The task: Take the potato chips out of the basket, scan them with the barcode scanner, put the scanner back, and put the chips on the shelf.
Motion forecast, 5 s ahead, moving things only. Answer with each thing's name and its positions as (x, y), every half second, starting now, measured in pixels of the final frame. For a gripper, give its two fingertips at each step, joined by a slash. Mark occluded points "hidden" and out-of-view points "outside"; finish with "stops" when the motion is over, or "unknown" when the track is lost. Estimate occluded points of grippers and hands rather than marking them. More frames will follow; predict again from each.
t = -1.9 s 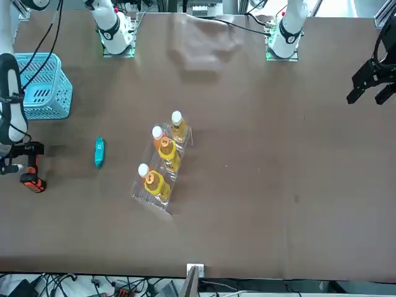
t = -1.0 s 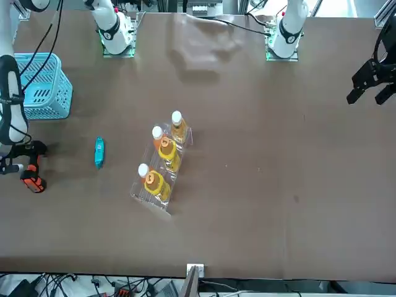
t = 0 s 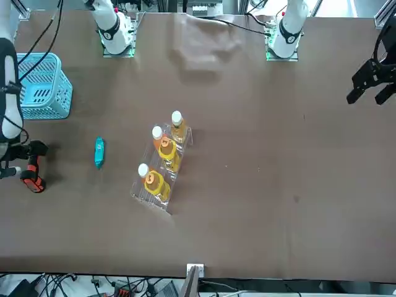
teal potato chip packet: (99, 153) (99, 153) (99, 153) (99, 153) (99, 153) (99, 153) (99, 153) (99, 153) (102, 153) (111, 154) (121, 156)
left gripper: (46, 155)/(45, 145) (72, 154)/(71, 148) (110, 152)/(110, 145) (115, 149)/(115, 142) (113, 150)/(113, 142) (111, 150)/(111, 142) (110, 150)/(111, 142) (109, 148)/(109, 143) (112, 148)/(113, 143) (120, 150)/(122, 145) (130, 151)/(132, 146)

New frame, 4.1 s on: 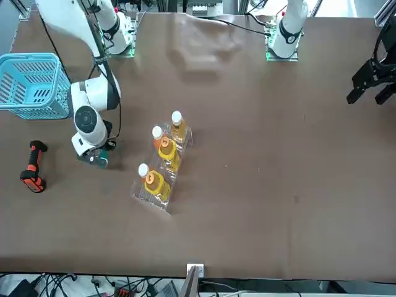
teal potato chip packet: (103, 153) (114, 155) (124, 157) (134, 158) (137, 158) (140, 158) (143, 157) (147, 157) (150, 157) stops
left gripper: (113, 148)/(114, 144) (123, 150)/(124, 145) (133, 151)/(134, 146) (142, 153)/(144, 148) (145, 154)/(147, 149) (147, 154)/(149, 149) (150, 154)/(151, 149) (147, 156)/(149, 150) (144, 160)/(145, 153) (108, 159)/(108, 153) (79, 148)/(79, 143)

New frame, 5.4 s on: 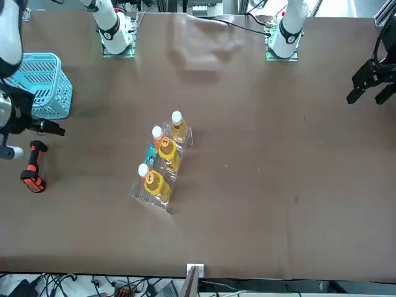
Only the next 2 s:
left gripper: (64, 135)/(64, 130) (51, 127)/(52, 123) (44, 123)/(45, 118) (41, 116)/(42, 111) (38, 109)/(39, 103)

